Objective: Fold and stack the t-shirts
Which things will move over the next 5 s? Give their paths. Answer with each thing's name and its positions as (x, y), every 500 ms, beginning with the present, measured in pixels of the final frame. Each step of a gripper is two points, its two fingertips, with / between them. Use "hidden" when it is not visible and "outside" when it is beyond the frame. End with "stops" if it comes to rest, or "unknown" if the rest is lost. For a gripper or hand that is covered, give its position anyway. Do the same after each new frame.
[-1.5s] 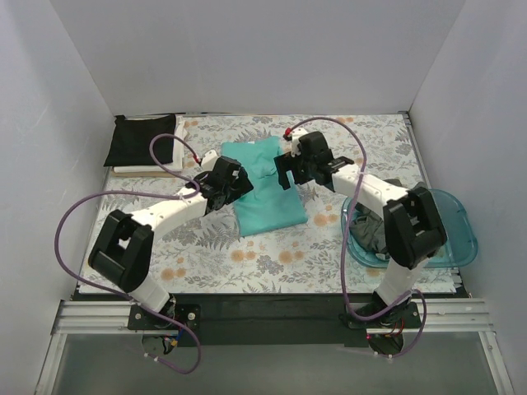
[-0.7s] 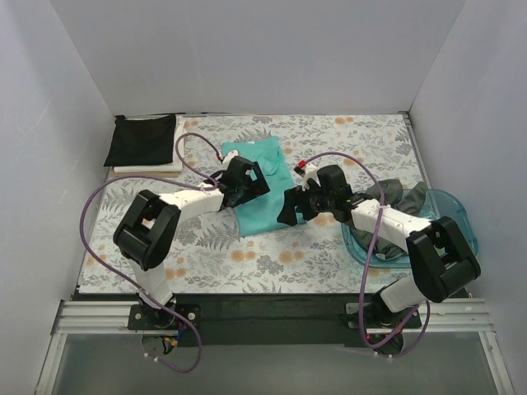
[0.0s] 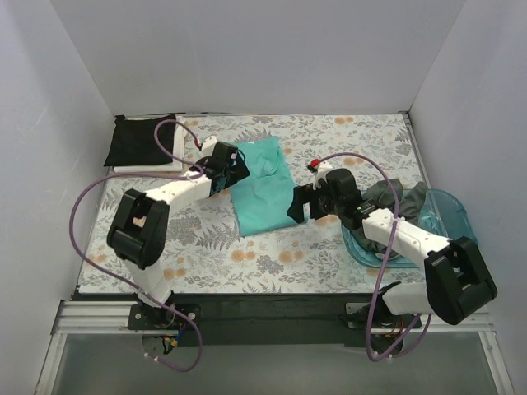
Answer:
teal t-shirt: (263, 187) (263, 187) (263, 187) (263, 194) (264, 204) (265, 211) (264, 204) (265, 199) (264, 194) stops
robot's left gripper: (222, 185)/(244, 173) (232, 239)/(252, 229) (233, 237)/(244, 230) (243, 232)/(245, 231) (242, 246)/(244, 245) (253, 248)/(254, 248) (246, 223)/(248, 222) (234, 203)/(236, 202) (227, 185)/(228, 184) (224, 177)/(225, 176) (223, 182)/(224, 181)
robot's right gripper: (288, 212)/(309, 204) (296, 213)/(316, 211) (298, 217)/(313, 216) (301, 221)/(309, 220) (307, 226)/(307, 226) (313, 227)/(313, 227) (310, 195)/(310, 195) (297, 171)/(297, 171) (293, 161)/(293, 161) (288, 158)/(288, 158) (283, 162)/(283, 162)

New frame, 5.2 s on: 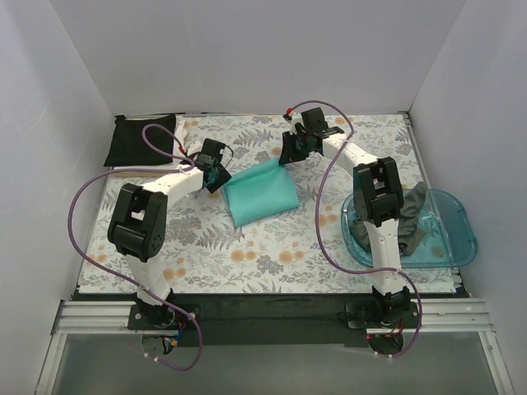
teal t-shirt: (261, 193) (262, 192) (262, 192) (262, 192) (264, 188) (263, 184) (256, 180) (245, 173) (224, 163) (199, 152) (180, 140)
robot's left gripper: (218, 186)/(225, 180) (214, 187)/(233, 171) (220, 205)/(240, 189) (230, 207)/(242, 197) (238, 199)/(239, 198) (236, 191)/(238, 191) (230, 182)/(231, 182) (219, 162)/(221, 162) (192, 154)/(193, 154) (178, 129)/(180, 130) (160, 114)/(162, 114)
robot's right gripper: (280, 163)/(283, 162) (277, 164)/(295, 160) (290, 197)/(309, 193) (299, 202)/(320, 197) (303, 206)/(324, 201) (307, 205)/(330, 200) (312, 207)/(336, 203) (322, 212)/(348, 207) stops

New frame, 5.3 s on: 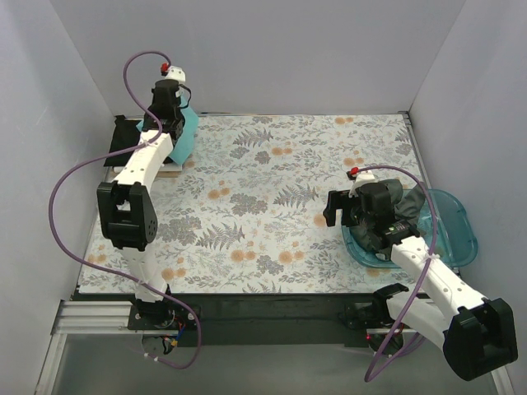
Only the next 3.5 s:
teal t-shirt: (171, 132) (159, 128) (148, 131) (142, 136) stops
robot's left gripper: (155, 109)/(157, 110) (139, 107)/(141, 107) (119, 121)/(121, 120) (111, 134)/(116, 133) (106, 127)/(131, 118) (188, 118)/(213, 105) (220, 204)/(247, 196) (197, 217)/(223, 204)

